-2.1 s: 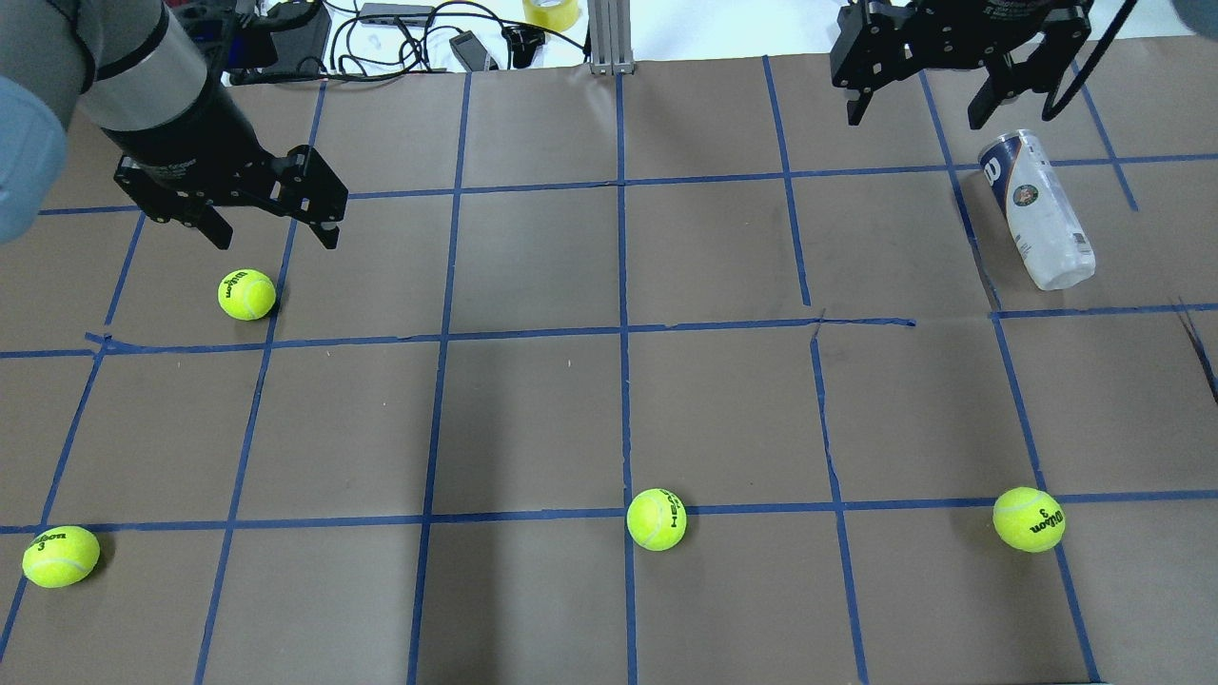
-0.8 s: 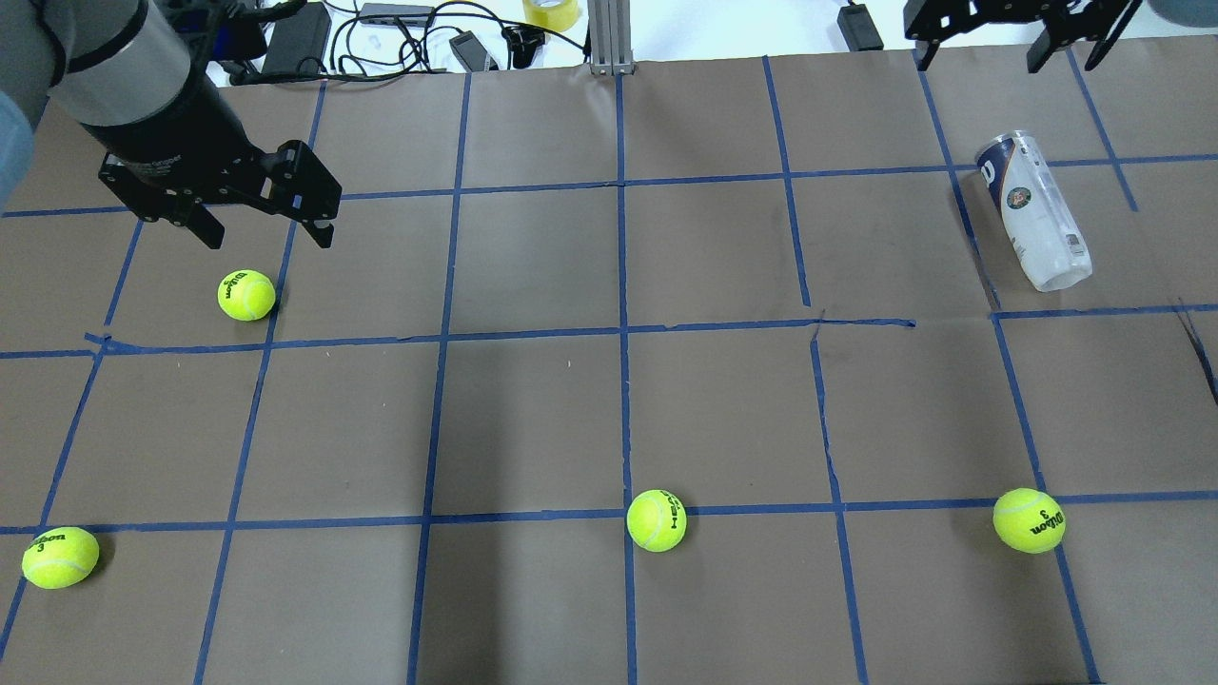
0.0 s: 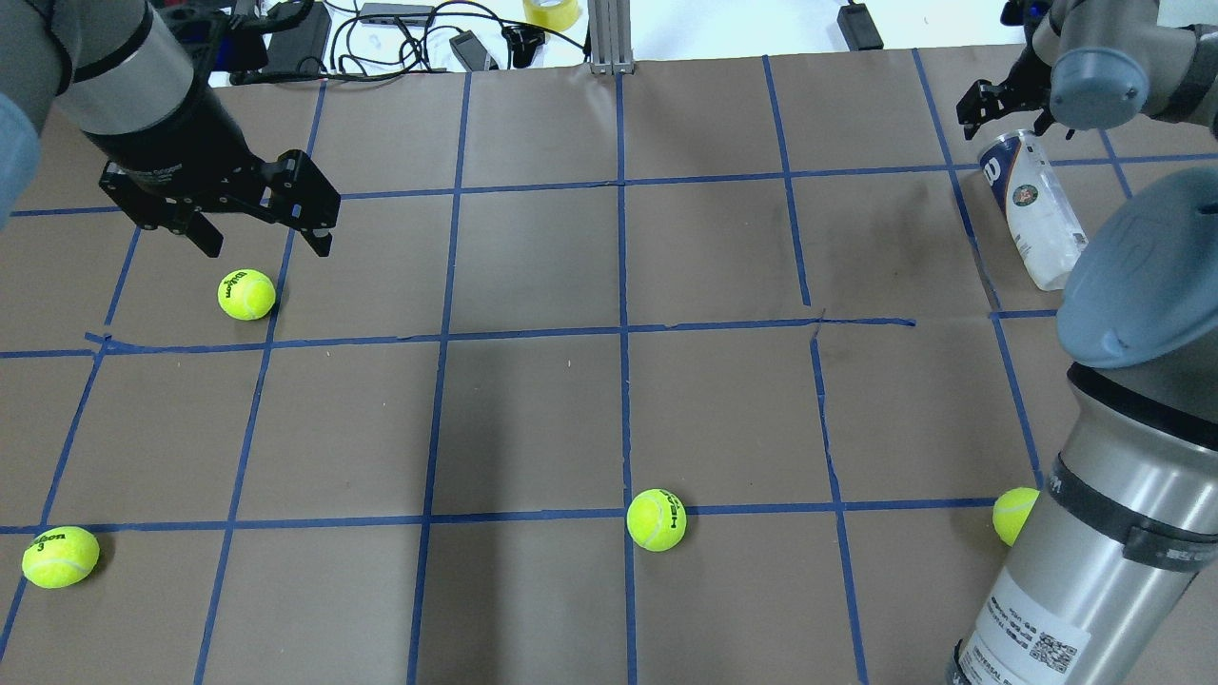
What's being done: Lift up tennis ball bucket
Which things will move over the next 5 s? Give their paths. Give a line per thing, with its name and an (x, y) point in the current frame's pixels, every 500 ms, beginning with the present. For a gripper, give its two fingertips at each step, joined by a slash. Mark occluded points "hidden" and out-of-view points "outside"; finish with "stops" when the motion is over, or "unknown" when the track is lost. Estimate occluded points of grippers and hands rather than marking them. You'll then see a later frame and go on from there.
white and blue tennis ball can: (1035, 209) (1034, 212) (1033, 213) (1037, 211) (1022, 184) (903, 160) (712, 198) (607, 249) (589, 267) (579, 279) (579, 280)
robot's left gripper: (222, 249)/(323, 248) (223, 249)/(324, 248) (225, 248)/(325, 247) (222, 247)/(322, 245) (207, 240)/(307, 238) (171, 232)/(272, 229) (127, 239)/(233, 244) (100, 239)/(208, 243) (97, 239)/(205, 243) (96, 240)/(203, 244) (162, 229)/(259, 221)
robot's right gripper: (972, 130)/(1038, 126) (972, 151)/(1035, 147) (971, 162)/(1028, 153) (976, 167)/(1024, 154) (924, 126)/(973, 110) (776, 128)/(815, 96) (612, 195)/(630, 149) (525, 279)/(529, 231) (514, 291)/(520, 236) (526, 240)/(541, 178) (650, 147)/(689, 90)

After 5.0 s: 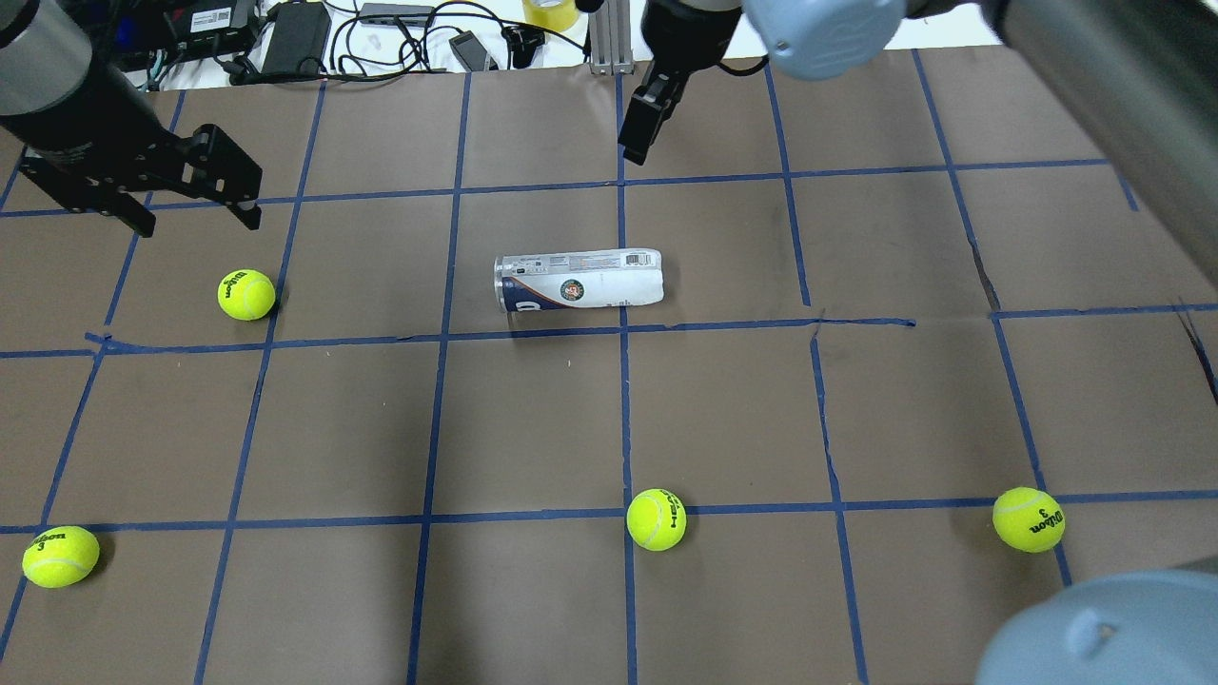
white and blue tennis ball can: (579, 280) (579, 280) (579, 280) (579, 280) (579, 280) (579, 280) (576, 276) (541, 229) (491, 167) (489, 173) (488, 179)
robot's left gripper: (151, 230)/(249, 224) (304, 222)/(375, 196) (393, 234)/(447, 204) (444, 254)/(492, 224) (469, 276)/(515, 247) (499, 289)/(543, 260) (517, 292)/(547, 270) (520, 216)/(525, 211) (480, 119)/(482, 117) (473, 130)/(476, 130) (494, 159)/(497, 160)
robot's right gripper: (634, 157)/(670, 98) (784, 91)/(861, 47) (848, 117)/(948, 84) (843, 132)/(945, 110) (842, 135)/(944, 114) (839, 137)/(940, 116) (837, 142)/(937, 121) (834, 160)/(933, 139) (834, 162)/(932, 141) (833, 165)/(931, 145) (831, 174)/(928, 154)

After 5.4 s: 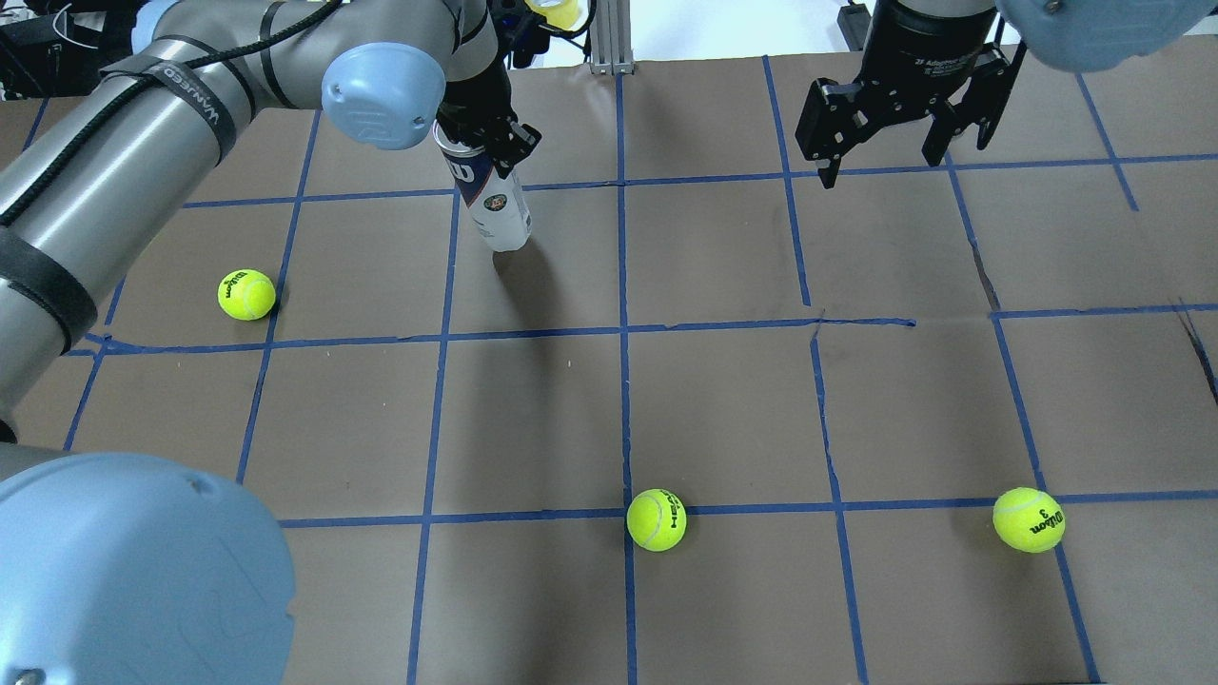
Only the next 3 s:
robot's left gripper: (500, 170)/(502, 171) (512, 184)/(516, 186) (496, 167)/(531, 183) (455, 103)/(528, 132) (309, 73)/(396, 88) (218, 134)/(317, 136) (217, 176)/(312, 174)

